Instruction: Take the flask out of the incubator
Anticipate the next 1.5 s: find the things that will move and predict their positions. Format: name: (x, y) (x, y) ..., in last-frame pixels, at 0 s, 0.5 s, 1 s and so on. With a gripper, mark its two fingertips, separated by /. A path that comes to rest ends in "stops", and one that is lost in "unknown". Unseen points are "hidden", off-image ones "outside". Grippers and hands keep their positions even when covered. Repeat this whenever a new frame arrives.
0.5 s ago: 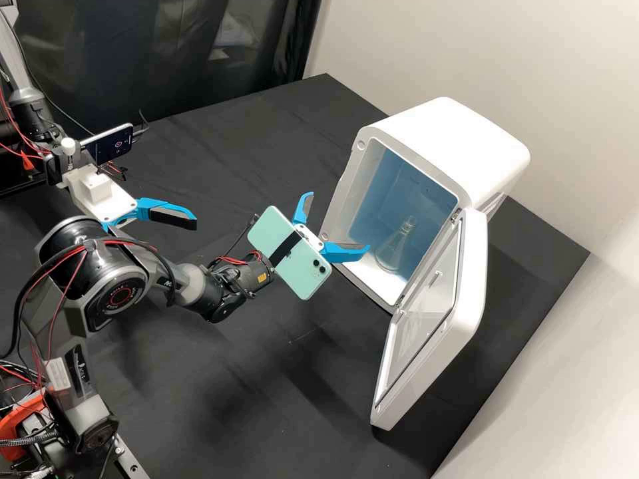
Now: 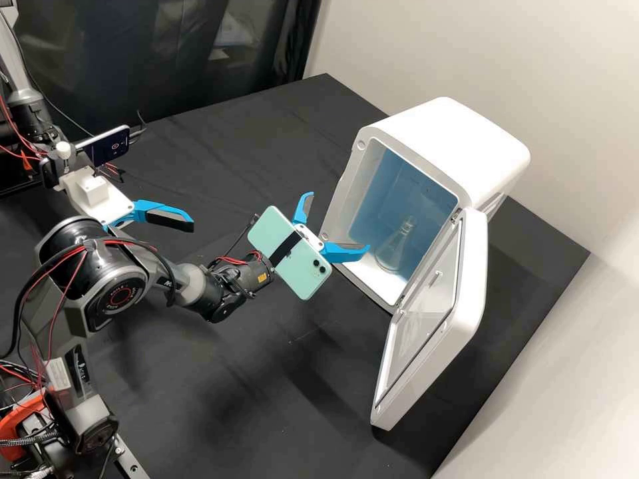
left gripper: (194, 226)/(147, 269) (192, 228)/(145, 271) (219, 242)/(170, 288) (242, 235)/(196, 283)

